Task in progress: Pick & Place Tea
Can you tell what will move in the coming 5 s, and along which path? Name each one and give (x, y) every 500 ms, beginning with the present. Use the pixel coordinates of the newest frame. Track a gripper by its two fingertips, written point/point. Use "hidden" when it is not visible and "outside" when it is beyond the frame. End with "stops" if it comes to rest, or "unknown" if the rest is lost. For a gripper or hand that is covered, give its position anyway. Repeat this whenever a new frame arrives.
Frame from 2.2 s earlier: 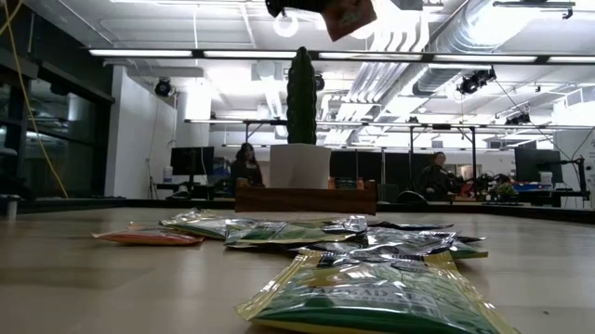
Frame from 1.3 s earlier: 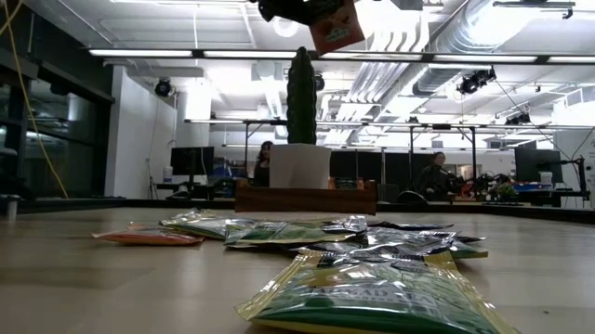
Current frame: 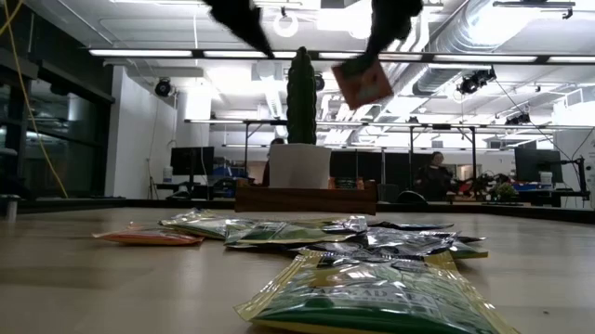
orange tea packet: (363, 82) (357, 124) (351, 153) (347, 173) (349, 186) (348, 190) stops
robot's left gripper: (275, 39)/(272, 34) (249, 52)/(247, 37) (221, 48)/(218, 30) (217, 36)/(214, 15) (217, 37)/(214, 16) (217, 39)/(214, 19) (205, 61)/(200, 41) (172, 103)/(164, 78) (131, 121)/(120, 93) (108, 156)/(100, 127) (114, 175)/(106, 144)
robot's right gripper: (367, 60)/(367, 60) (365, 117)/(365, 117) (362, 132)/(362, 132) (352, 160)/(352, 160) (357, 172)/(357, 172) (355, 168)/(355, 170) (352, 122)/(353, 131) (327, 80)/(328, 81) (241, 95)/(242, 96) (169, 164)/(169, 164) (184, 191)/(184, 191)

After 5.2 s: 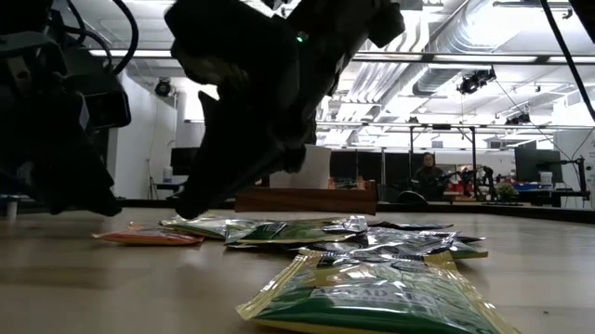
orange tea packet: (149, 237) (149, 237) (143, 233) (141, 229) (139, 227) (138, 228) (137, 228) (138, 213) (141, 189) (168, 125) (195, 70)
robot's left gripper: (117, 184)/(109, 154) (119, 183)/(113, 153) (110, 196)/(110, 166) (121, 203)/(127, 171) (114, 218)/(128, 184) (122, 214)/(134, 188) (130, 209)/(130, 208) (109, 219)/(109, 219) (122, 169)/(122, 169) (159, 78)/(159, 78) (186, 18)/(186, 18)
robot's right gripper: (186, 209)/(186, 209) (184, 215)/(184, 215) (194, 243)/(194, 243) (191, 238)/(191, 238) (189, 237)/(189, 237) (185, 234)/(185, 234) (184, 233)/(184, 233) (165, 193)/(170, 198) (174, 83)/(184, 105) (213, 29)/(219, 53) (215, 11)/(223, 49)

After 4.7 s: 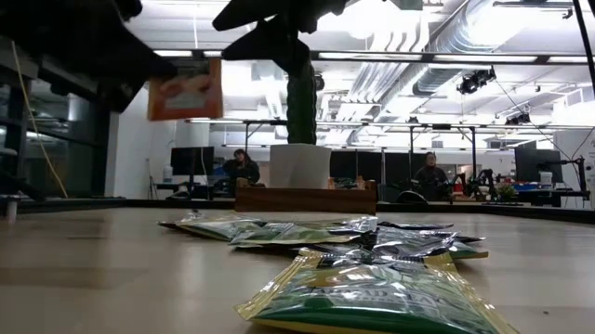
orange tea packet: (185, 89) (202, 58) (205, 50) (206, 48) (218, 65) (266, 94) (339, 103) (352, 130) (350, 154) (349, 169) (351, 176)
robot's left gripper: (175, 43)/(175, 43) (188, 13)/(188, 13) (191, 6)/(191, 6) (192, 4)/(192, 4) (195, 11)/(195, 7) (192, 38)/(188, 10) (163, 69)/(160, 45) (160, 80)/(160, 56) (162, 75)/(164, 51) stops
robot's right gripper: (217, 25)/(224, 52) (216, 2)/(222, 43) (212, 3)/(215, 30) (214, 16)/(214, 19) (216, 25)/(216, 25) (269, 89)/(269, 89) (346, 89)/(346, 89) (360, 119)/(360, 119) (349, 147)/(349, 147) (352, 156)/(352, 156) (355, 170)/(355, 170)

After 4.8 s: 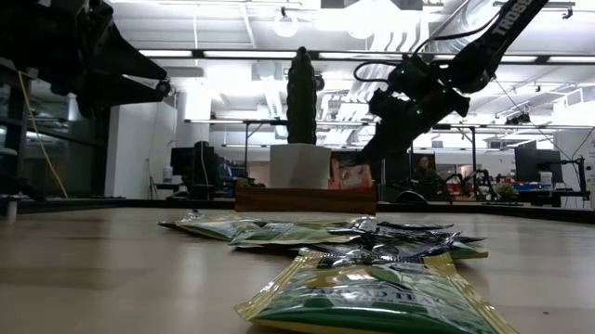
orange tea packet: (351, 173) (350, 180) (351, 190) stops
robot's left gripper: (162, 76)/(165, 53) (162, 76)/(165, 53) (162, 76)/(165, 52) (161, 76)/(162, 51) (158, 80)/(156, 54) (153, 88)/(146, 61) (158, 78)/(142, 42) (158, 83)/(158, 81) (200, 66)/(200, 66) (284, 139)/(284, 139) (284, 168)/(284, 168)
robot's right gripper: (355, 163)/(355, 163) (352, 167)/(352, 167) (355, 169)/(356, 172) (358, 138)/(359, 145) (362, 107)/(362, 113) (378, 99)/(378, 100) (381, 128)/(381, 129) (394, 137)/(394, 138) (392, 137)/(392, 137) (396, 137)/(397, 137) (419, 146)/(419, 147)

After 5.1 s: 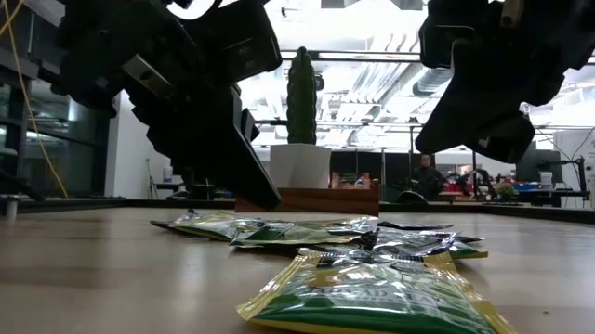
green and yellow tea packet: (300, 233) (303, 238) (307, 237) (308, 237) (313, 237) (322, 235) (329, 232) (327, 232) (326, 232) (331, 224) (360, 179)
green and yellow tea packet: (374, 295) (372, 291) (370, 292) (370, 292) (377, 292) (396, 293) (413, 296) (410, 301) (408, 303) stops
dark purple tea packet: (379, 245) (382, 245) (387, 246) (388, 246) (392, 246) (394, 249) (385, 252) (378, 254) stops
green and yellow tea packet: (435, 248) (435, 248) (439, 248) (439, 248) (443, 248) (451, 248) (457, 249) stops
robot's left gripper: (284, 168)/(284, 168) (281, 203)/(281, 203) (276, 216)/(276, 216) (276, 217)/(276, 217) (288, 209)/(288, 209) (291, 206)/(291, 206) (304, 202)/(304, 202) (299, 204)/(299, 204) (298, 204)/(298, 204) (298, 205)/(298, 205) (299, 176)/(299, 176)
robot's right gripper: (420, 147)/(420, 148) (419, 146)/(419, 147) (387, 107)/(394, 130) (344, 154)/(371, 200) (364, 186)/(394, 223) (365, 201)/(393, 234) (320, 214)/(350, 249) (343, 215)/(365, 238) (351, 222)/(362, 234) (361, 225)/(361, 226) (381, 168)/(381, 169)

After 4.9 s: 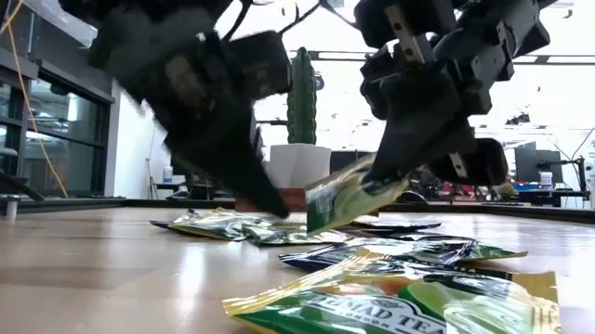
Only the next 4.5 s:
green and yellow tea packet: (355, 193) (379, 125) (378, 88) (358, 105) (336, 145) (321, 169) (316, 170) (311, 176) (304, 189) (302, 190)
robot's left gripper: (292, 184)/(292, 184) (306, 136)/(306, 136) (275, 115)/(275, 115) (252, 104)/(252, 104) (210, 107)/(210, 107) (199, 106)/(199, 106) stops
robot's right gripper: (377, 178)/(377, 178) (413, 125)/(413, 125) (392, 74)/(392, 74) (365, 95)/(365, 95) (329, 147)/(329, 147) (331, 160)/(330, 160) (324, 160)/(324, 160) (327, 161)/(326, 161) (327, 161)/(325, 160) (308, 139)/(309, 141)

